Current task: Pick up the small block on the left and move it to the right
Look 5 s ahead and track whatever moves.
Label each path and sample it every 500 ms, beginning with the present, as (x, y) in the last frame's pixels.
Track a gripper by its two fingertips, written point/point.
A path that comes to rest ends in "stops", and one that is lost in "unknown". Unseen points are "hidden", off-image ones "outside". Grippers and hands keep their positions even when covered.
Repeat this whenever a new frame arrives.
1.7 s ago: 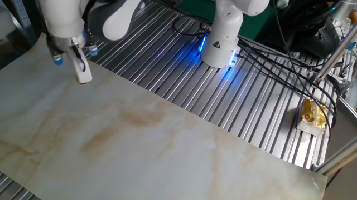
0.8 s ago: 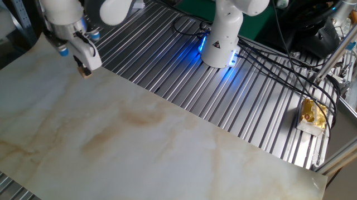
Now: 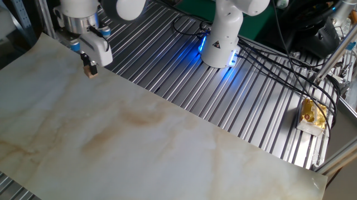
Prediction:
small wooden block: (91, 71) (95, 70) (97, 70) (98, 74) stops
gripper: (89, 69)/(93, 73) (92, 69)/(96, 72) (95, 68)/(100, 72) (96, 71)/(101, 75) (99, 72)/(103, 76) stops

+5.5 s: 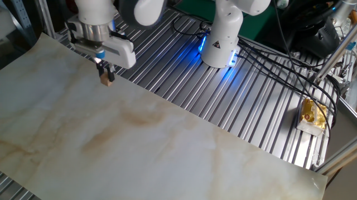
small wooden block: (107, 79) (115, 83) (123, 85) (136, 86) (151, 88) (164, 92) (170, 96) (176, 101) (175, 102) (176, 102) (178, 103)
gripper: (104, 78)/(110, 80) (110, 81)/(116, 83) (119, 83)/(124, 86) (136, 85)/(141, 88) (148, 87)/(154, 90) (163, 89)/(168, 93) (168, 95)/(174, 98) (174, 99)/(180, 103) (174, 100)/(180, 104) (175, 100)/(181, 104) (177, 101)/(183, 106)

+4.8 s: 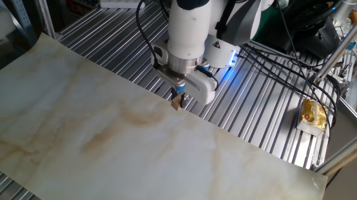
small wooden block: (177, 103) (180, 103) (182, 103) (184, 103) (184, 103) (184, 103) (185, 105) (186, 109) (189, 114) (193, 122) (197, 127)
gripper: (175, 101)/(181, 105) (179, 102)/(185, 106) (181, 102)/(187, 106) (183, 101)/(188, 105) (182, 101)/(188, 105) (182, 101)/(188, 105) (181, 101)/(188, 104) (183, 105)/(190, 108) (185, 111)/(191, 114) (190, 117)/(197, 121) (195, 124)/(202, 128)

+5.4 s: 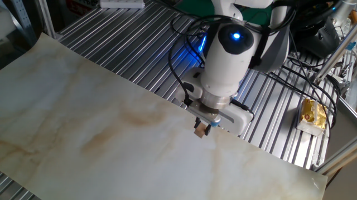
small wooden block: (201, 131) (201, 137) (201, 141) (201, 143) (200, 146) (198, 148) (196, 148) stops
gripper: (198, 128)/(205, 132) (200, 134)/(207, 139) (199, 139)/(205, 143) (199, 141)/(205, 145) (197, 145)/(204, 148) (196, 146)/(203, 149) (193, 147)/(200, 150) (191, 147)/(198, 150) (191, 145)/(198, 148) stops

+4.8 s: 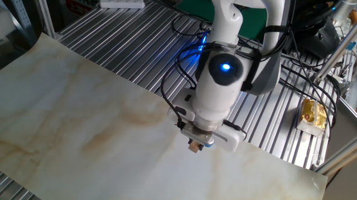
small wooden block: (195, 146) (195, 148) (195, 150) (195, 153) (194, 160) (194, 162) (194, 163) stops
gripper: (192, 144)/(199, 148) (194, 145)/(201, 148) (192, 144)/(199, 148) (193, 152)/(199, 156) (192, 158)/(199, 161) (191, 161)/(198, 164) (191, 162)/(197, 165) stops

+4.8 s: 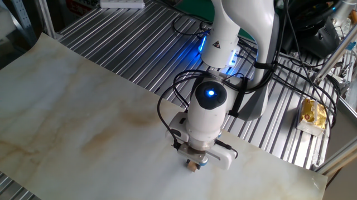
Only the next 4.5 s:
gripper: (191, 164)/(197, 167) (191, 164)/(197, 167) (191, 164)/(197, 168) (191, 164)/(197, 168) (191, 164)/(197, 168) (191, 164)/(197, 168) (191, 164)/(197, 168) (183, 159)/(205, 172) stops

